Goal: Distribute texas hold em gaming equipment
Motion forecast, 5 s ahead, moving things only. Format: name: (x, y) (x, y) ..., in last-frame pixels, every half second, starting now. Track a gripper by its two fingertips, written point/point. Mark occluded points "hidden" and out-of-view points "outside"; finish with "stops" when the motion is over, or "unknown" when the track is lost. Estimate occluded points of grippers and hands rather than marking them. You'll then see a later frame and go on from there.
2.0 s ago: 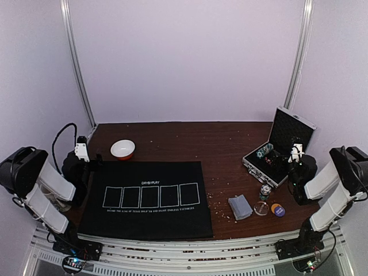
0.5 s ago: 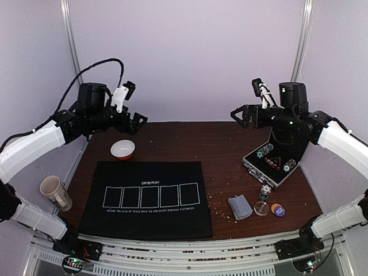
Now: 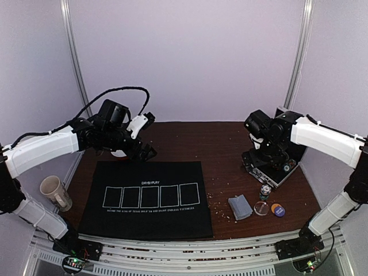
clear round dealer button: (261, 208) (261, 208) (261, 208) (261, 208) (261, 208) (261, 208) (261, 208) (261, 209) (241, 204) (203, 192) (182, 183)
left gripper: (145, 160)/(156, 152) (144, 166)/(156, 159) (144, 166)/(157, 158) (144, 166)/(157, 158) (144, 166)/(157, 158) (144, 166)/(157, 158) (144, 166)/(157, 158) (144, 166)/(157, 158) (141, 163)/(152, 155) (134, 158)/(144, 150) (129, 156)/(138, 147)
right gripper: (256, 167)/(244, 162) (275, 189)/(258, 187) (274, 190)/(256, 186) (273, 191)/(257, 189) (273, 193)/(258, 192) (270, 200)/(257, 200) (269, 207)/(255, 206) (266, 210)/(255, 209) (246, 204)/(235, 203) (209, 193)/(197, 191) (188, 185)/(176, 182)

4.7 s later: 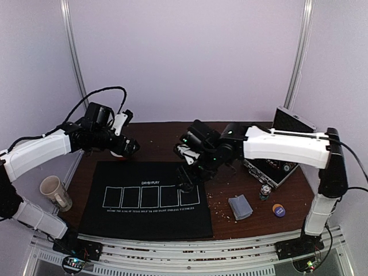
clear round dealer button: (185, 187) (179, 179) (174, 172) stops
purple small blind button: (279, 212) (279, 212) (279, 212) (279, 212) (279, 212) (279, 212) (279, 212) (278, 211) (276, 210) (279, 200) (281, 189)
left gripper: (131, 156)/(140, 147) (127, 157)/(136, 147) stops
right gripper: (191, 188)/(179, 185) (185, 182)/(173, 180) (179, 175)/(167, 175) (180, 174)/(163, 177) (176, 158)/(163, 158) (247, 183)/(233, 181) (286, 204)/(271, 200) (283, 211)/(271, 207) (281, 210)/(271, 207) (284, 200)/(273, 197) (260, 184)/(250, 179)

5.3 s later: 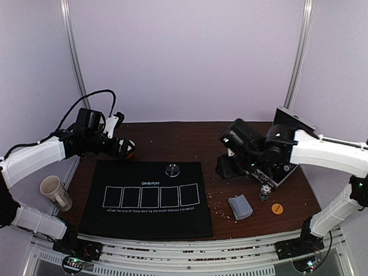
orange big blind button: (277, 209) (277, 209) (277, 209) (277, 209) (277, 209) (277, 208) (278, 208) (278, 208) (276, 209) (271, 214) (260, 206)
right gripper: (227, 177)/(218, 172) (187, 233)/(178, 225) (232, 208)/(220, 202) (277, 183)/(263, 178) (284, 187)/(270, 182) (284, 197)/(271, 192) (284, 207)/(272, 202) (284, 208)/(272, 204) (282, 209)/(271, 206) (277, 215)/(266, 211) (265, 206)/(254, 204)

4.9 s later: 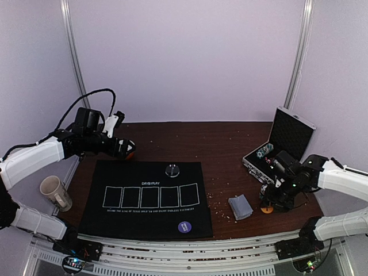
orange big blind button: (267, 208) (225, 195) (173, 163) (157, 159) (151, 156) (142, 163) (121, 207) (113, 225) (111, 228) stops
left gripper: (127, 157)/(136, 147) (131, 158)/(142, 149) (148, 165)/(154, 160) (150, 160)/(155, 154) (150, 158)/(153, 154) (142, 165)/(143, 162) (121, 207)/(122, 204) (113, 225)/(114, 222) (109, 211)/(112, 206) (106, 187)/(111, 178) (112, 159)/(117, 150)
right gripper: (272, 208)/(261, 205) (229, 197)/(220, 193) (173, 169)/(170, 164) (159, 164)/(157, 160) (155, 164)/(151, 158) (165, 176)/(156, 166) (187, 185)/(176, 173) (189, 192)/(178, 179) (194, 183)/(183, 170) (202, 169)/(191, 155) (232, 153)/(225, 140)

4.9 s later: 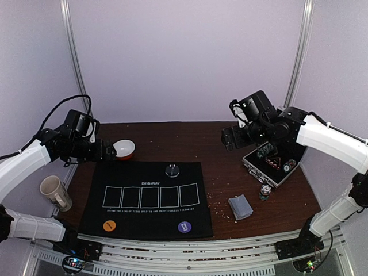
white and blue poker chips: (266, 190) (266, 190) (266, 190) (266, 190) (266, 190) (265, 187) (263, 180) (232, 194) (204, 219) (198, 227) (198, 227)
left gripper: (112, 159)/(116, 150) (114, 158)/(118, 148) (115, 157)/(121, 146) stops
right gripper: (229, 150)/(222, 136) (249, 168)/(238, 159) (269, 185)/(253, 183) (272, 189)/(257, 188) (271, 191)/(258, 191) (270, 188)/(258, 188) (268, 181)/(256, 180) (237, 194)/(226, 194) (209, 219)/(198, 221) (203, 227)/(192, 231) (203, 227)/(193, 231)

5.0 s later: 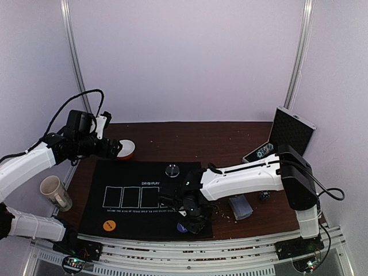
black and green poker chips: (265, 195) (265, 195) (265, 195) (265, 195) (265, 195) (264, 195) (263, 195) (259, 193) (247, 194) (228, 199) (220, 210)
right gripper: (203, 227)/(193, 231) (205, 224)/(192, 232) (205, 211)/(190, 224) (221, 186)/(209, 192) (272, 193)/(256, 191) (271, 196)/(255, 195) (268, 196)/(258, 196) (264, 193)/(253, 194) (253, 194)/(242, 195) (234, 199)/(222, 200) (225, 209)/(214, 211)

